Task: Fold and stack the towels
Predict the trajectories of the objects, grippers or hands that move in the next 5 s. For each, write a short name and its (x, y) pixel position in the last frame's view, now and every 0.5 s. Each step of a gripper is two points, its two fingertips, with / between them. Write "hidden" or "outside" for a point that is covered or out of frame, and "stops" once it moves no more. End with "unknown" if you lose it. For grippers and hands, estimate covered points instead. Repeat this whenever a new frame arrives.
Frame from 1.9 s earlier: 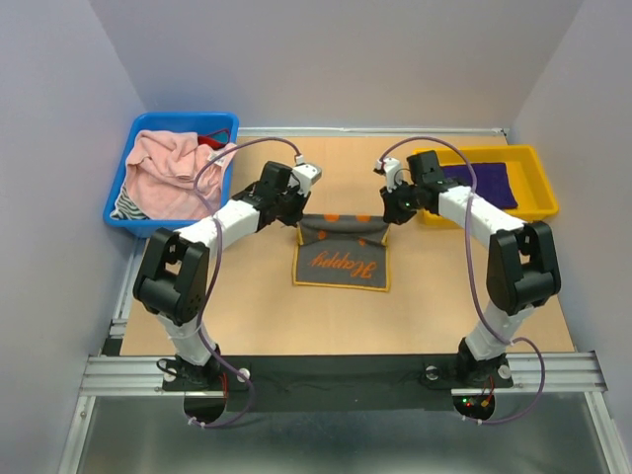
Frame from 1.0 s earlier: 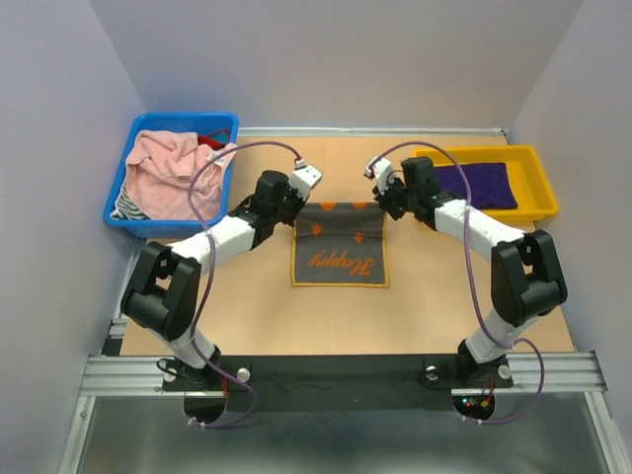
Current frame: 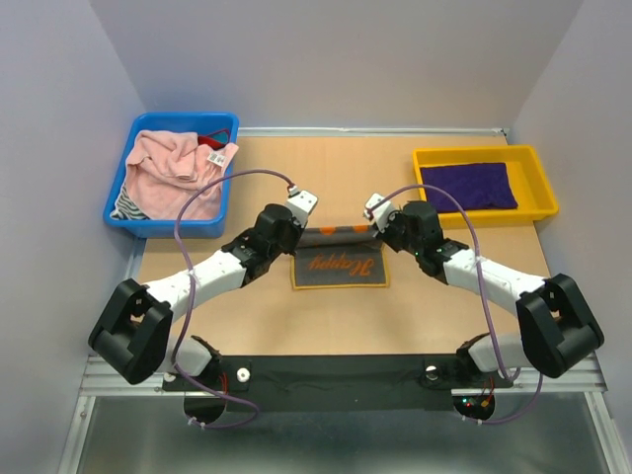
grey and orange towel: (340, 257) (340, 263) (340, 263) (340, 263) (340, 264) (340, 264) (340, 264) (339, 268) (338, 268) (337, 269) (334, 272)
robot's left gripper: (293, 231)/(293, 231) (292, 247)/(292, 247) (292, 257)/(292, 257) (292, 258)/(292, 258) (281, 270)/(301, 273) (292, 254)/(308, 254) (304, 260)/(314, 259) (300, 285)/(307, 284) (301, 270)/(313, 268) (314, 275)/(321, 274) (304, 277)/(313, 275)
robot's right gripper: (384, 226)/(385, 226) (382, 242)/(382, 242) (382, 251)/(382, 251) (381, 244)/(382, 243) (379, 255)/(383, 250) (363, 247)/(370, 241) (363, 251)/(371, 250) (378, 288)/(384, 287) (367, 266)/(375, 265) (353, 271)/(360, 270) (359, 274)/(366, 274)

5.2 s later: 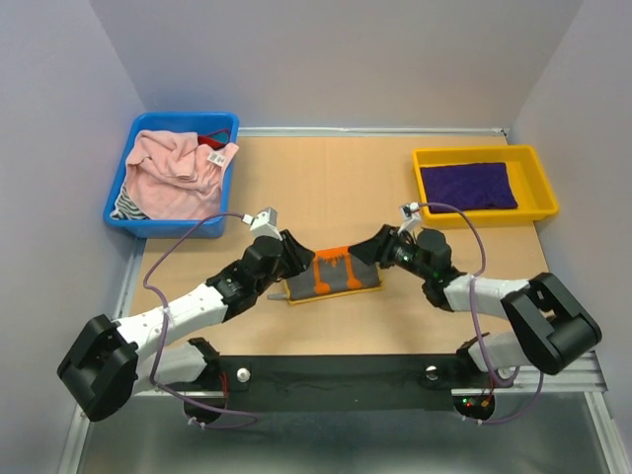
robot's left gripper: (304, 254)/(312, 251) (301, 254)/(307, 250) (295, 260)/(298, 256) (289, 249)/(303, 239) (333, 239)/(358, 240) (362, 261)/(377, 266) (361, 280)/(370, 285) (352, 288)/(372, 301) (361, 299)/(378, 314) (364, 300)/(377, 311) (365, 297)/(365, 297)
robot's right gripper: (348, 246)/(357, 246) (335, 236)/(346, 241) (371, 238)/(381, 246) (375, 227)/(390, 231) (392, 231)/(422, 234) (392, 254)/(419, 255) (394, 258)/(422, 258) (392, 258)/(421, 259) (394, 259)/(424, 261) (392, 261)/(421, 263) (382, 265)/(410, 269)

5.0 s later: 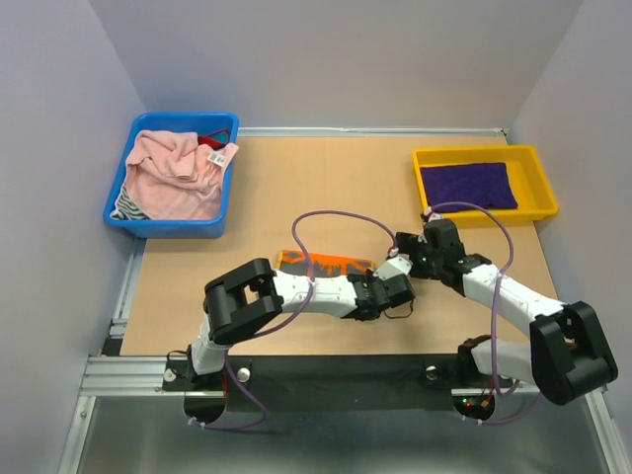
grey and orange towel: (324, 278) (319, 272) (322, 272) (328, 267) (343, 246) (391, 201) (434, 183) (449, 183) (462, 185) stops
robot's left gripper: (365, 297)/(365, 297) (358, 281)/(358, 281) (360, 277)/(360, 277) (361, 279)/(362, 279) (333, 248)/(365, 257) (241, 215)/(276, 214) (233, 219)/(268, 218) stops
robot's right gripper: (382, 265)/(410, 269) (360, 257)/(378, 269) (342, 255)/(356, 269) (346, 270)/(346, 270) (366, 242)/(367, 242) (420, 181)/(420, 181) (462, 167)/(463, 167) (482, 167)/(483, 167) (484, 169)/(485, 168) (478, 178)/(501, 170) (489, 165)/(521, 165)

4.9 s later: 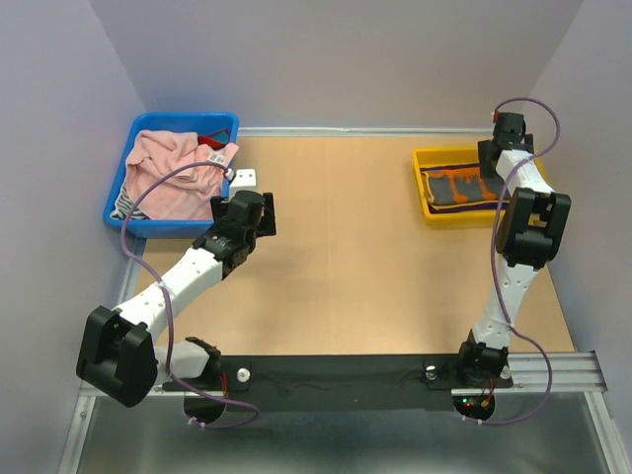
pink towel: (175, 176) (175, 176) (175, 176) (175, 176) (175, 176) (175, 176) (175, 176) (175, 176) (175, 175) (231, 164) (312, 225)
robot's left gripper: (230, 219)/(264, 217) (225, 214)/(261, 210) (224, 214)/(259, 210) (224, 214)/(259, 210) (223, 213)/(258, 210) (228, 212)/(263, 208) (184, 175)/(218, 159) (162, 165)/(183, 150) (177, 158)/(177, 158) outside (344, 152)/(346, 153)
robot's right gripper: (496, 173)/(527, 169) (442, 146)/(459, 155) (416, 173)/(419, 177) (422, 163)/(425, 166) (420, 177)/(423, 180) (432, 153)/(438, 157) (431, 171)/(455, 179) (410, 199)/(434, 204) (409, 203)/(432, 208) (411, 201)/(434, 204) (421, 196)/(446, 198)

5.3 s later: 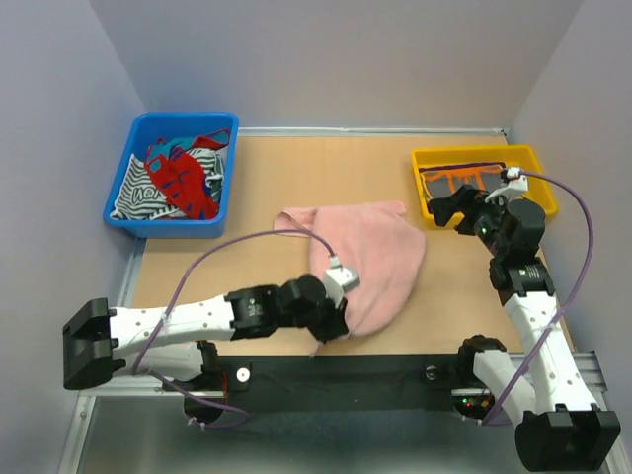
pink towel: (360, 262) (359, 281) (357, 301) (355, 320) (353, 306) (351, 310) (349, 323) (349, 322) (349, 322) (347, 318) (346, 309)
robot's left gripper: (346, 325)/(348, 327) (341, 311)/(359, 329) (270, 252)/(295, 246) (282, 257)/(294, 255) (290, 228)/(290, 228) (281, 295)/(282, 295) (276, 281)/(296, 277) (269, 272)/(290, 268) (274, 270)/(292, 268) (281, 271)/(289, 270) (276, 219)/(281, 219)
robot's right gripper: (430, 199)/(458, 203) (403, 232)/(429, 234) (388, 236)/(412, 235) (388, 240)/(403, 240) (394, 222)/(394, 222) (397, 272)/(398, 273) (390, 247)/(407, 249) (380, 250)/(398, 249) (379, 242)/(397, 238) (379, 240)/(381, 239) (381, 210)/(381, 210)

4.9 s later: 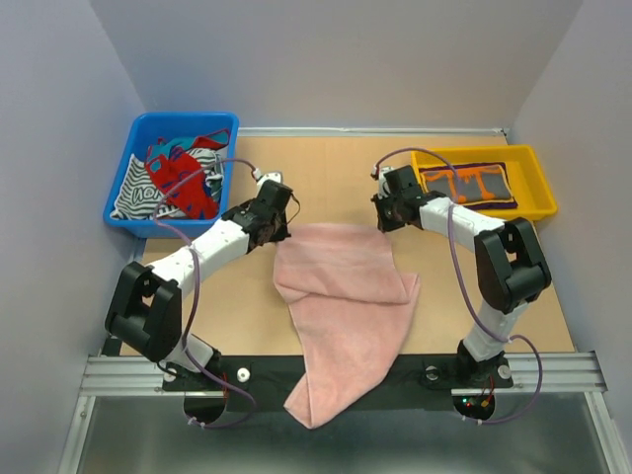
pink towel: (345, 311) (346, 306) (344, 306) (344, 306) (344, 306) (344, 306) (344, 306) (323, 210) (306, 133) (317, 122) (343, 148)
robot's left gripper: (277, 232)/(278, 232) (262, 274)/(292, 274) (270, 227)/(296, 221) (268, 221)/(288, 215) (269, 215)/(289, 215) (275, 218)/(289, 218) (285, 216)/(285, 216) (267, 124)/(267, 124) (235, 38)/(235, 38) (204, 46)/(204, 46) (204, 9)/(204, 9)
robot's right gripper: (381, 224)/(381, 224) (383, 213)/(383, 213) (382, 218)/(382, 218) (382, 221)/(382, 221) (380, 219)/(380, 219) (381, 223)/(381, 223) (381, 222)/(381, 222) (391, 128)/(391, 128) (412, 41)/(412, 41) (485, 18)/(485, 18) outside

